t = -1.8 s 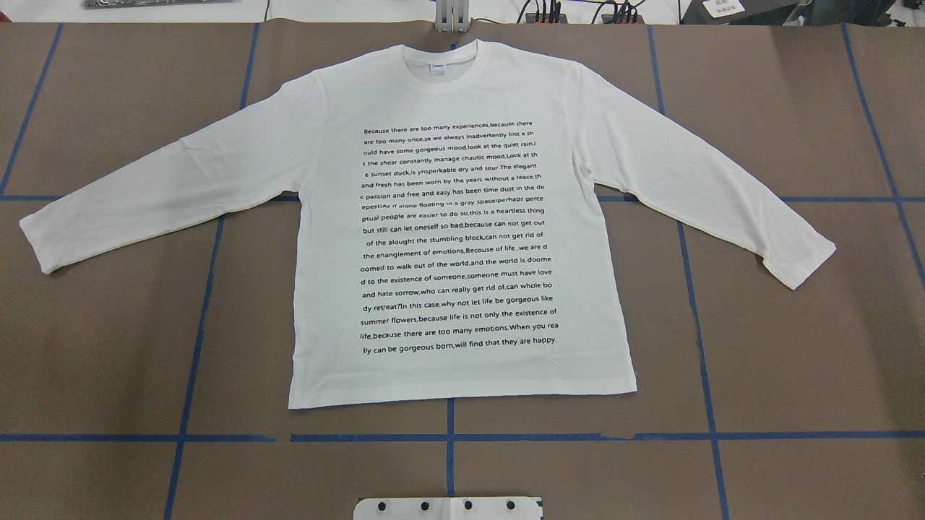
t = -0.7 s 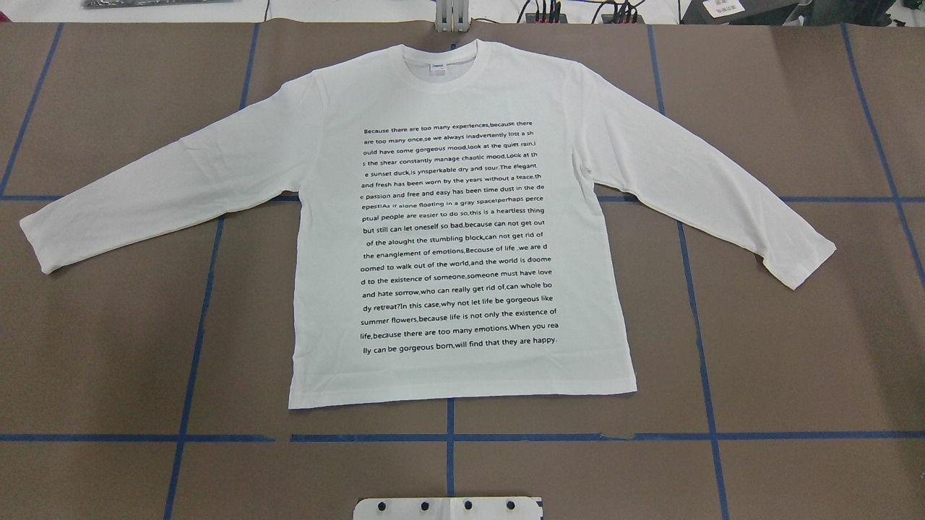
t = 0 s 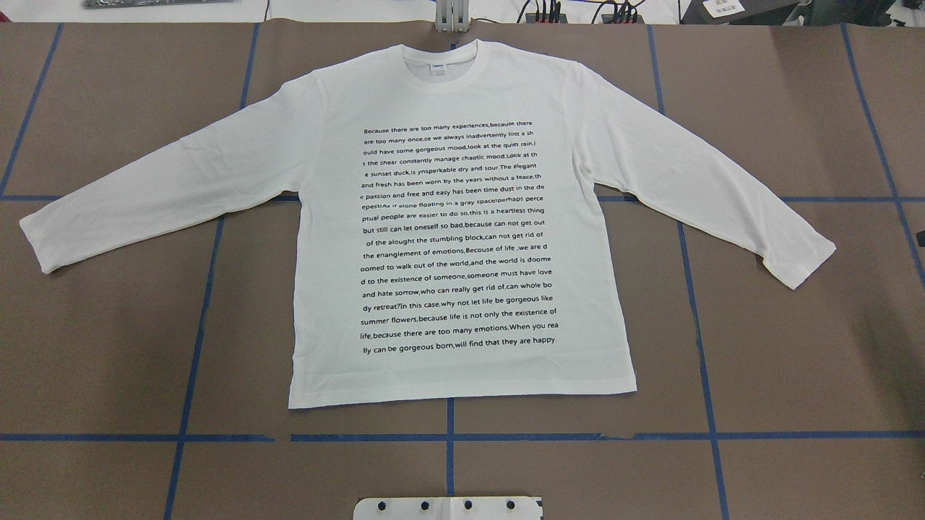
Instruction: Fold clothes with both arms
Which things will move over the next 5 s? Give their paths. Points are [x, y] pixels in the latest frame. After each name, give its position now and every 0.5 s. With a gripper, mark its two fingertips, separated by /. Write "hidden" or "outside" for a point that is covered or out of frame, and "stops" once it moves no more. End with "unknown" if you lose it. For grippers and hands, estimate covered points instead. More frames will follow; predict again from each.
white long-sleeve shirt with black text: [441, 220] [441, 220] [441, 220] [441, 220] [441, 220] [441, 219] [441, 219] [441, 218] [428, 215] [418, 219] [415, 221]
robot's right gripper: [911, 242]/outside [837, 245]/[887, 249] [805, 248]/[854, 251] [799, 255]/[848, 258] [799, 257]/[838, 259] [807, 259]/[826, 261] [809, 246]/[811, 246] [796, 197]/[799, 197] [691, 102]/[694, 102] [550, 31]/[553, 32] [448, 18]/[451, 18]

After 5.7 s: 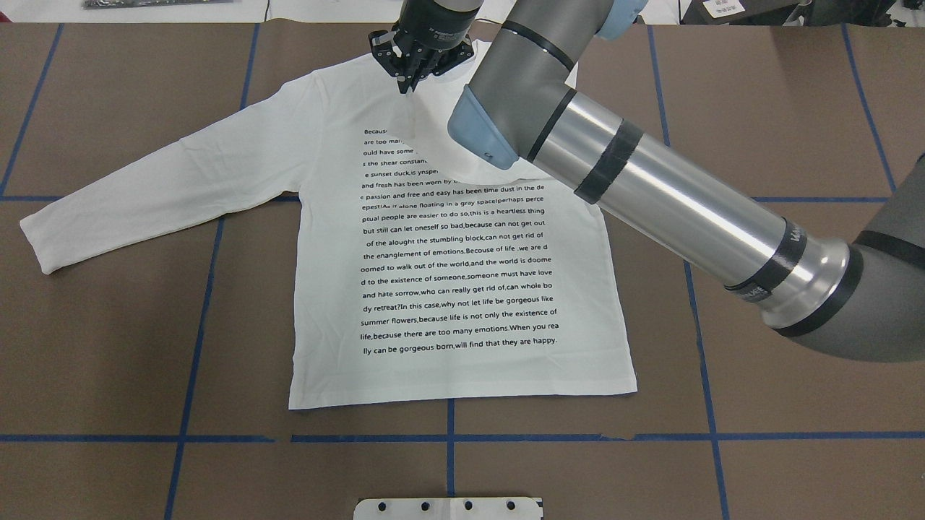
robot's left gripper: outside outside outside outside outside outside/[10, 196] outside/[47, 223] outside/[50, 244] outside/[48, 247] [4, 241]/[51, 243] [11, 242]/[50, 243]
robot's right gripper: [395, 97]/[398, 97] [368, 135]/[371, 135] [334, 155]/[347, 152] [299, 160]/[353, 150] [340, 147]/[398, 141] [464, 125]/[524, 122] [619, 116]/[678, 111] [679, 123]/[737, 118] [690, 126]/[749, 121] [698, 130]/[756, 126] [698, 131]/[757, 126]

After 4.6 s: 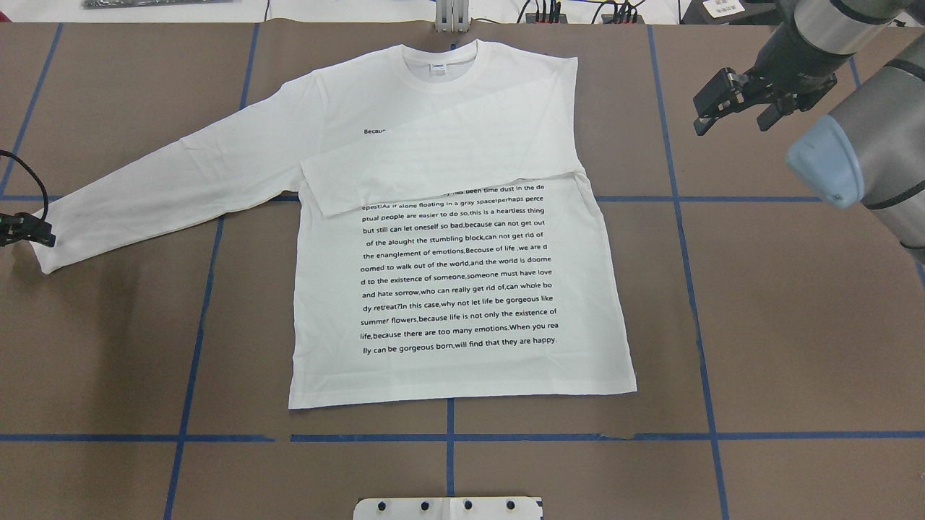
white long-sleeve shirt with black text: [413, 224] [413, 224] [413, 224] [413, 224] [413, 223] [414, 223] [422, 222] [434, 223] [445, 226] [450, 228] [453, 230]
robot's left gripper: [6, 241]/[51, 243] [16, 241]/[49, 242] [21, 238]/[52, 239] [29, 238]/[48, 239] [42, 236]/[43, 236] [64, 213]/[64, 213] [127, 135]/[128, 135] [216, 62]/[217, 62] [368, 45]/[369, 45] [447, 80]/[448, 80] [481, 120]/[482, 120]
robot's right gripper: [698, 131]/[757, 126] [699, 131]/[757, 126] [699, 132]/[758, 127] [700, 132]/[758, 127] [705, 129]/[763, 125] [730, 134]/[790, 130] [786, 160]/[846, 156] [849, 215]/[910, 209] [866, 231]/outside [864, 225]/outside [861, 223]/[922, 221]

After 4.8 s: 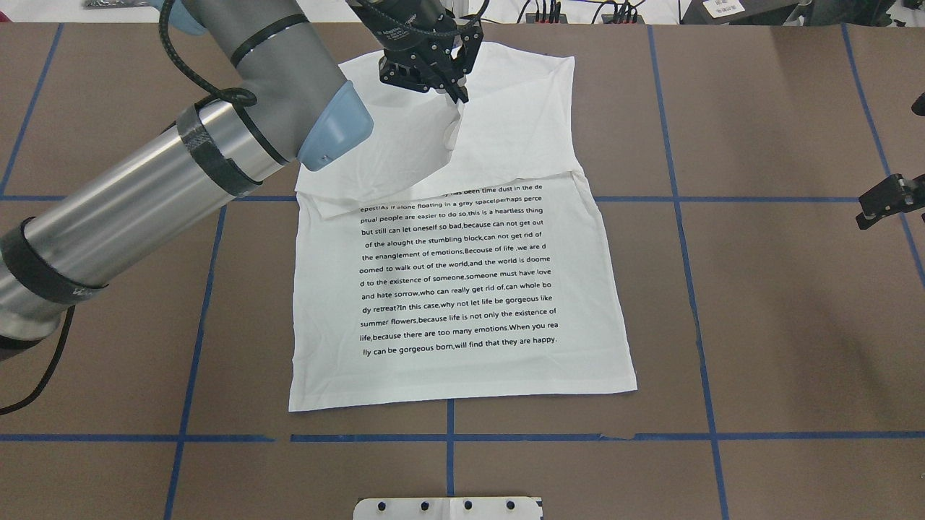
robot's left gripper: [461, 99]/[463, 99] [496, 138]/[497, 138] [504, 138]/[505, 137] [531, 146]/[532, 146] [544, 163]/[545, 162] [549, 170]/[550, 169] [547, 180]/[548, 180] [569, 201]/[575, 199] [552, 207]/[599, 195] [494, 220]/[547, 207] [406, 230]/[460, 222]
robot's right gripper: [863, 224]/[924, 222] [859, 221]/[920, 219] [857, 219]/[917, 217] [853, 215]/[912, 213] [851, 214]/[910, 212] [849, 212]/[909, 210] [844, 207]/[904, 205] [839, 201]/[898, 199] [827, 194]/[885, 192] [764, 196]/[817, 199] [689, 252]/[744, 256]

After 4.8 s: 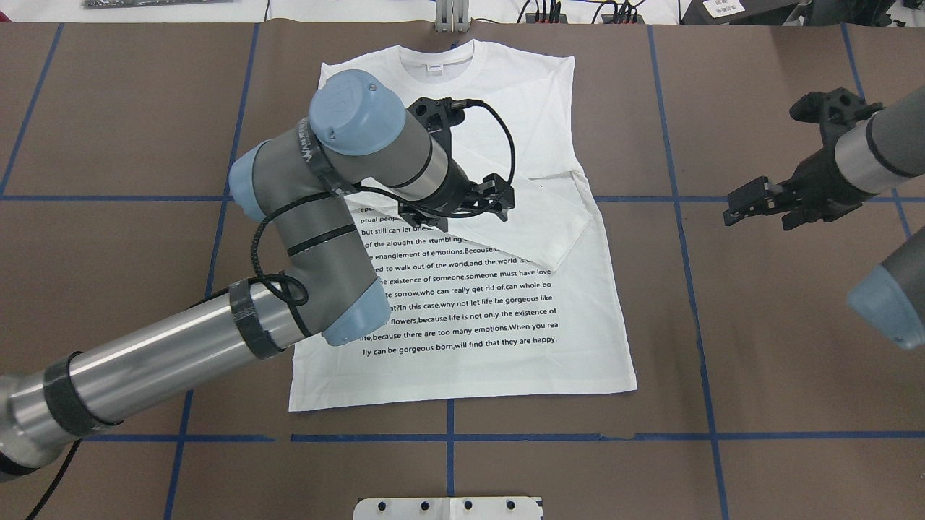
robot's left gripper: [451, 225]/[504, 215] [358, 238]/[414, 233] [285, 260]/[342, 260] [277, 263]/[334, 264] [277, 263]/[333, 264] [277, 264]/[334, 264] [276, 264]/[333, 265] [275, 266]/[332, 266] [273, 266]/[330, 266] [253, 286]/[308, 285] [262, 362]/[317, 355]
robot's right gripper: [728, 219]/[782, 223] [653, 289]/[709, 292] [622, 346]/[677, 345] [609, 378]/[662, 374] [598, 383]/[646, 378] [602, 383]/[650, 379] [608, 384]/[647, 380] [615, 384]/[638, 382] [618, 383]/[620, 382] [612, 380]/[614, 379] [610, 375]/[612, 375]

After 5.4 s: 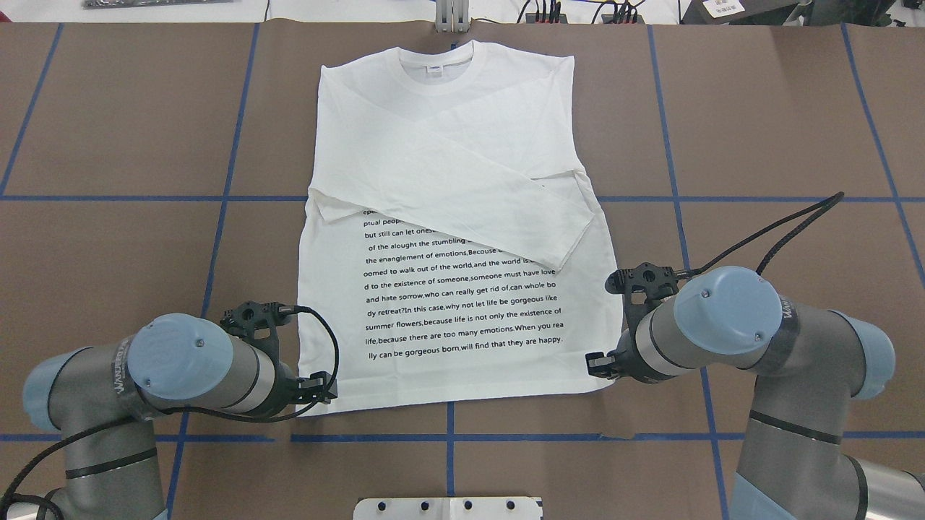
white long-sleeve shirt with black text: [457, 233] [457, 233] [457, 233] [456, 233] [455, 234] [460, 250] [461, 299] [460, 327] [454, 303] [450, 266] [449, 253]
robot's left gripper: [278, 402]/[328, 393] [289, 408]/[327, 401] [293, 405]/[324, 400] [310, 403]/[312, 403] [309, 405]/[310, 405] [294, 409]/[296, 408] [282, 459]/[285, 459] [264, 515]/[266, 515] [259, 457]/[261, 457] [261, 355]/[263, 355] [260, 277]/[262, 277]
robot's right gripper: [609, 373]/[611, 373] [610, 370]/[612, 370] [612, 366]/[614, 366] [613, 362]/[616, 362] [615, 358]/[617, 358] [645, 383]/[647, 383] [669, 429]/[671, 429] [680, 450]/[683, 450] [651, 369]/[653, 369] [638, 272]/[640, 273] [623, 217]/[625, 218]

